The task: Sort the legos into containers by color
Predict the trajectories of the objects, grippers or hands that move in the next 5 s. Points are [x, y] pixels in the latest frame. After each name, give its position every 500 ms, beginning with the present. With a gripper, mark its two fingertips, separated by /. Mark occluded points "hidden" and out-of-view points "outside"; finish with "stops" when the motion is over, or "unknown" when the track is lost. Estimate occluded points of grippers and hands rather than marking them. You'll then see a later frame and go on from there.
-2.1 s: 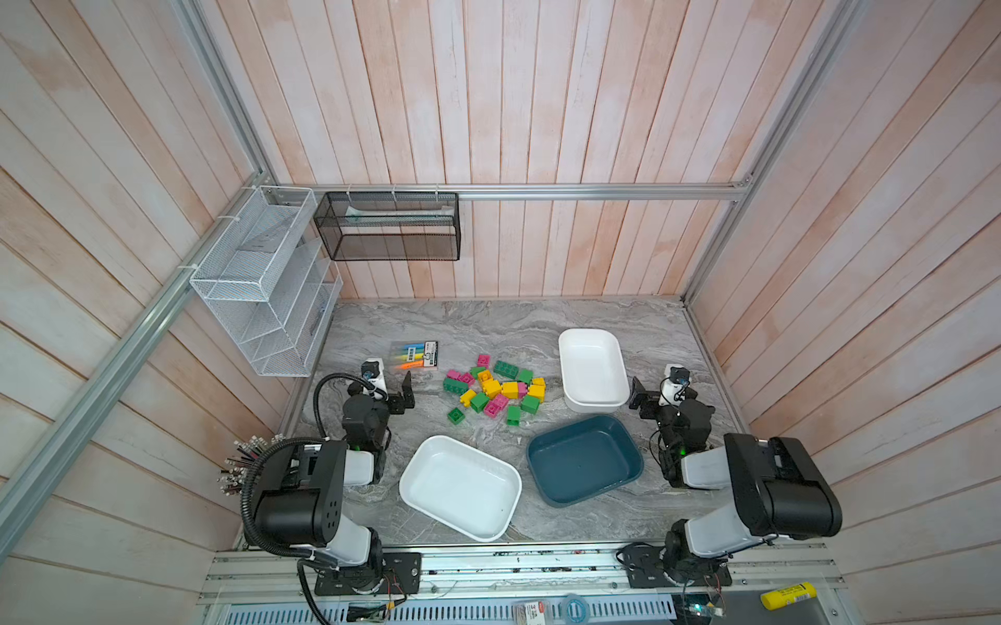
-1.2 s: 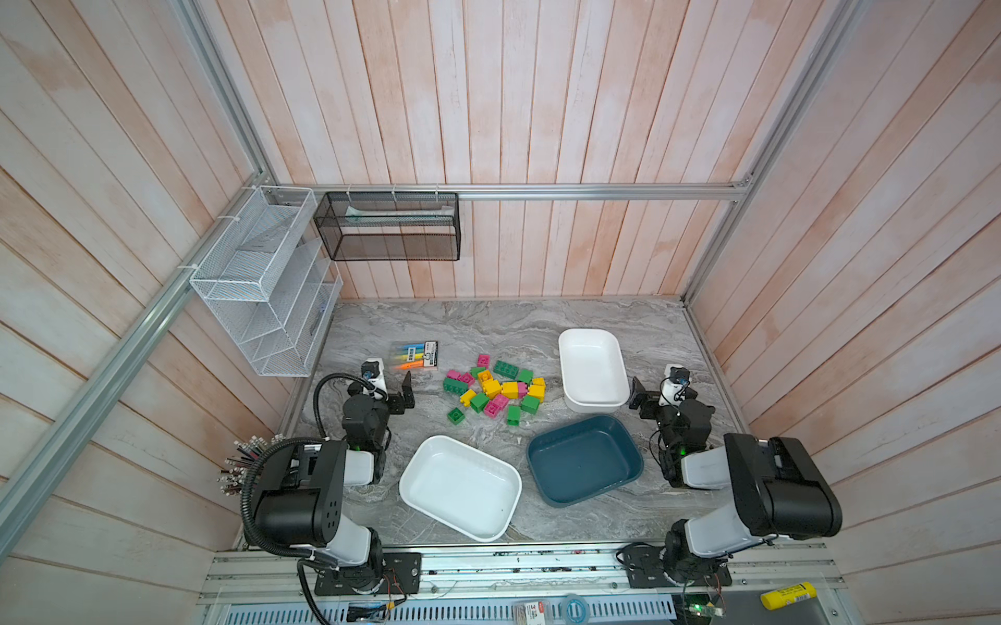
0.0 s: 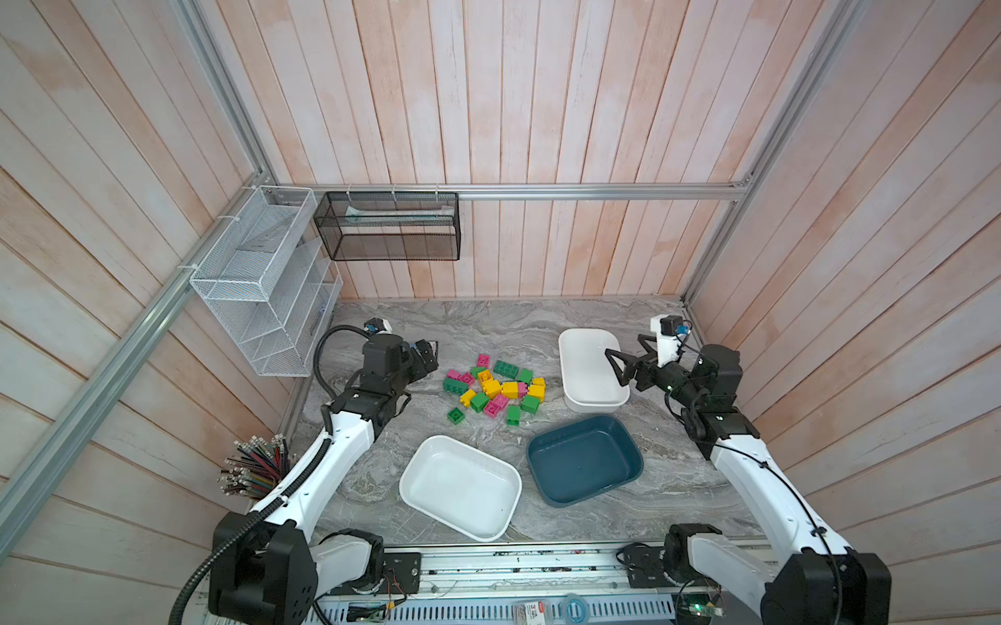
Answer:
long green brick: [455, 386] [455, 386] [455, 386] hidden hidden hidden hidden hidden hidden [449, 483] [449, 483]
robot's left gripper: [393, 362]/[428, 346] [430, 389]/[453, 369] [445, 391]/[460, 373] [447, 393]/[456, 382] [445, 394]/[456, 383] [446, 394]/[456, 384] [440, 385]/[446, 380] [448, 400]/[457, 396] [444, 474]/[453, 473] [438, 469]/[464, 466] [432, 408]/[473, 411]
robot's right gripper: [607, 351]/[638, 338] [556, 373]/[579, 353] [553, 376]/[576, 356] [552, 377]/[576, 358] [551, 378]/[575, 359] [551, 379]/[574, 361] [551, 378]/[574, 361] [551, 377]/[574, 359] [554, 376]/[576, 358] [557, 376]/[580, 358] [561, 373]/[584, 356]

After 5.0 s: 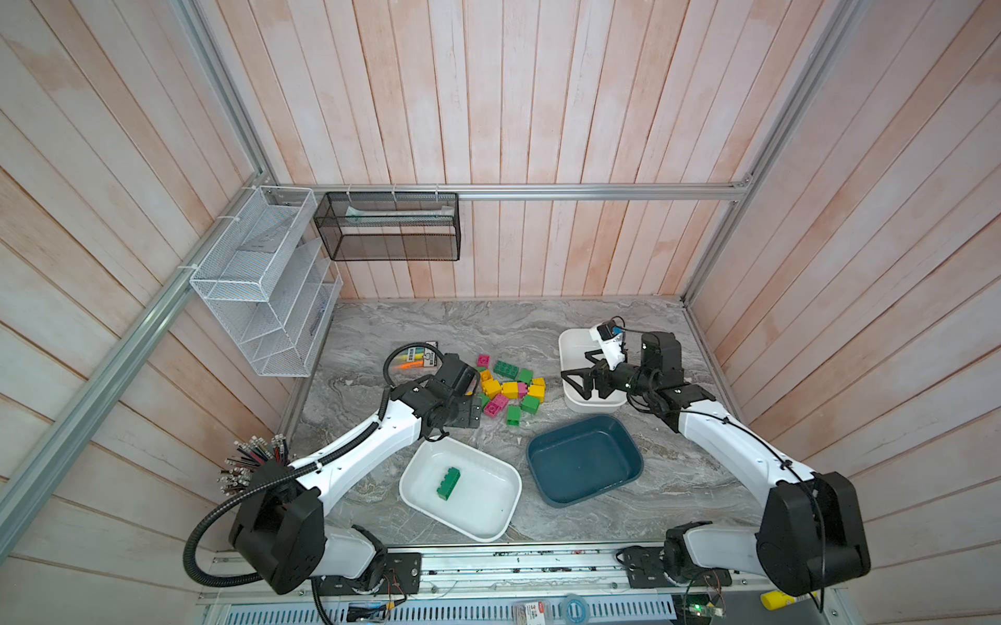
robot's left gripper: [433, 407]/[473, 411] [442, 410]/[470, 424] [452, 411]/[470, 422] [453, 412]/[463, 417] [468, 403]/[480, 409] [471, 482]/[483, 487] [466, 481]/[491, 488] [447, 401]/[473, 406] [449, 384]/[472, 388] [440, 374]/[461, 370] [440, 379]/[457, 371]
robot's right gripper: [562, 373]/[585, 356] [564, 373]/[587, 356] [561, 376]/[581, 359] [562, 382]/[581, 364] [567, 381]/[585, 362] [563, 402]/[577, 378] stops

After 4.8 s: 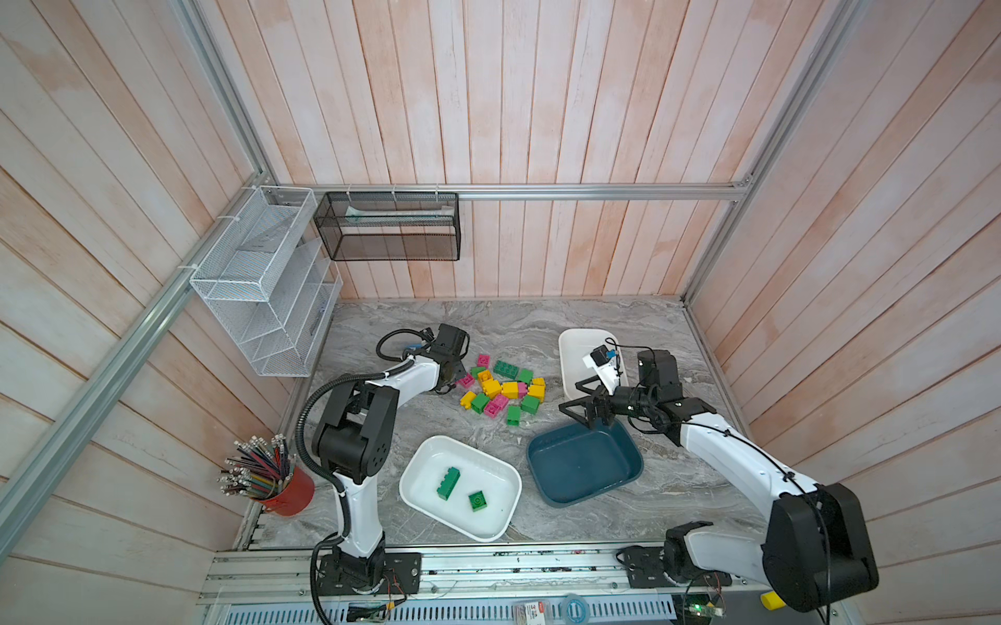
robot's left gripper: [437, 377]/[454, 369] [444, 382]/[454, 377] [449, 374]/[457, 372] [542, 441]/[550, 445] [561, 453]/[582, 471] [505, 378]/[534, 394] [448, 383]/[474, 393] [457, 373]/[477, 382] [461, 376]/[474, 383] [469, 366]/[481, 372] [535, 428]/[546, 438]
robot's right gripper: [560, 407]/[576, 387] [562, 404]/[578, 385] [564, 402]/[581, 382] [581, 392]/[602, 376] [589, 392]/[612, 377] [586, 392]/[607, 376] [575, 398]/[594, 382] [574, 399]/[593, 383] [574, 397]/[594, 382] [575, 396]/[595, 380] [585, 391]/[607, 377]

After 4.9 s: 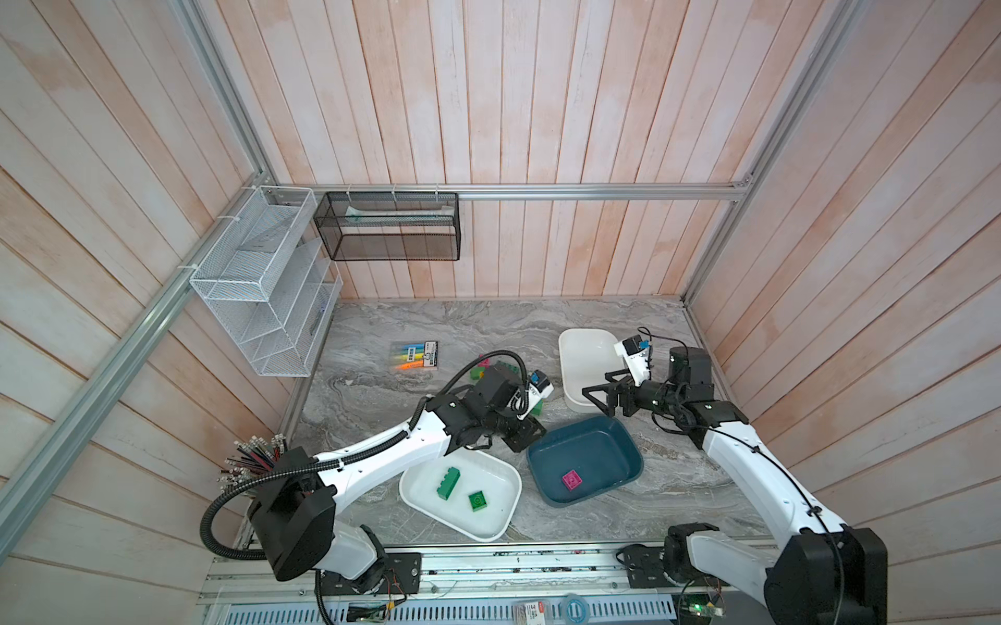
robot's left gripper: [533, 421]/[544, 432] [508, 397]/[528, 408] [503, 397]/[522, 406] [506, 399]/[521, 406] [506, 400]/[519, 407] [506, 392]/[516, 397] [557, 446]/[565, 456] [550, 448]/[571, 471] [448, 376]/[474, 381] [445, 395]/[467, 399] [451, 399]/[472, 403]

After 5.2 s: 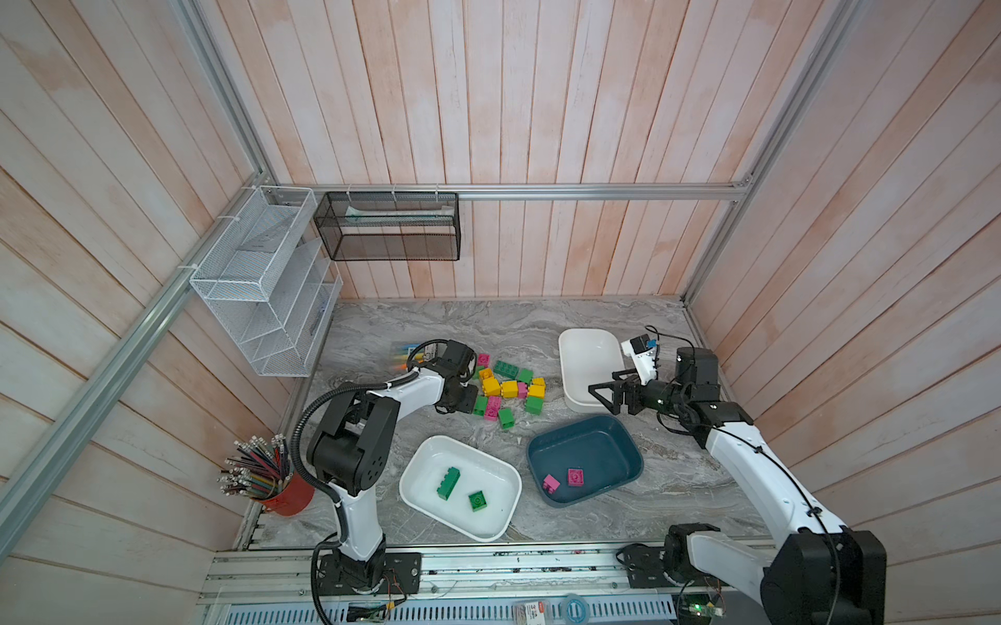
yellow brick: hidden hidden [530, 348] [554, 362] [577, 375] stops
robot's left gripper: [454, 399]/[472, 404] [455, 396]/[466, 399] [522, 350]/[533, 355] [582, 369]/[592, 373] [567, 364]/[589, 375] [502, 344]/[530, 350] [474, 368]/[499, 370] [471, 376]/[494, 378] [471, 378]/[490, 379] [476, 376]/[487, 376] [508, 352]/[520, 354]
robot's right gripper: [590, 388]/[613, 376] [590, 388]/[613, 376] [592, 383]/[616, 372] [602, 373]/[629, 365] [606, 371]/[634, 362] [597, 377]/[621, 366] stops

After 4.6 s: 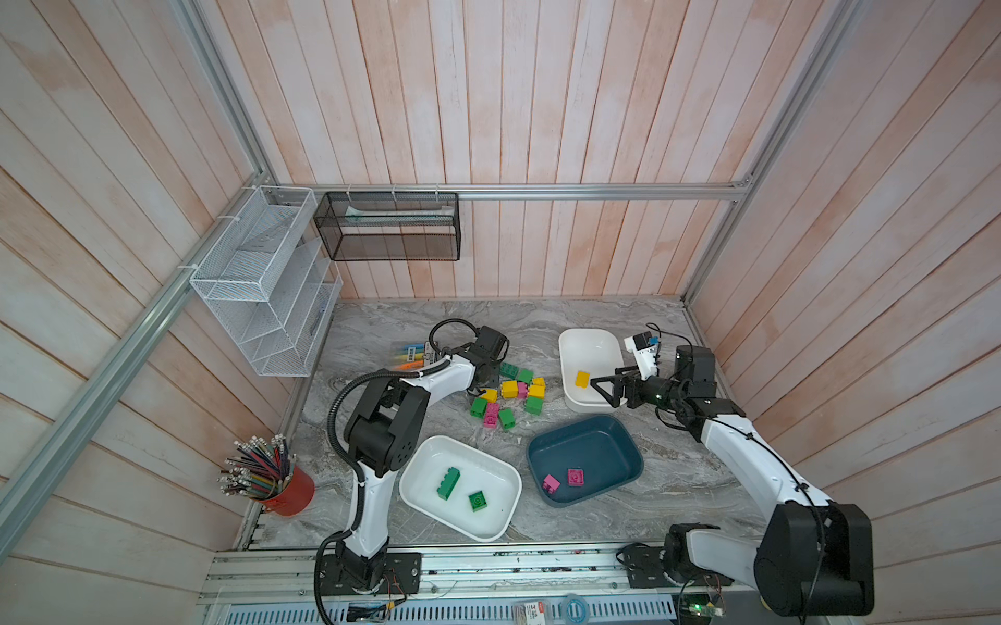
small green brick: hidden hidden hidden hidden [475, 372] hidden hidden hidden hidden hidden [486, 394]
robot's left gripper: [476, 375]/[487, 376] [525, 352]/[536, 355] [580, 360]/[590, 364] [557, 352]/[585, 371] [482, 345]/[502, 364] [468, 353]/[482, 372] [474, 359]/[484, 377] [480, 366]/[487, 379] [483, 369]/[487, 378] [480, 354]/[485, 362] [480, 403]/[489, 411]
robot's right gripper: [592, 382]/[616, 372] [595, 378]/[620, 370] [608, 370]/[636, 362] [607, 369]/[634, 362] [604, 371]/[629, 363] stops

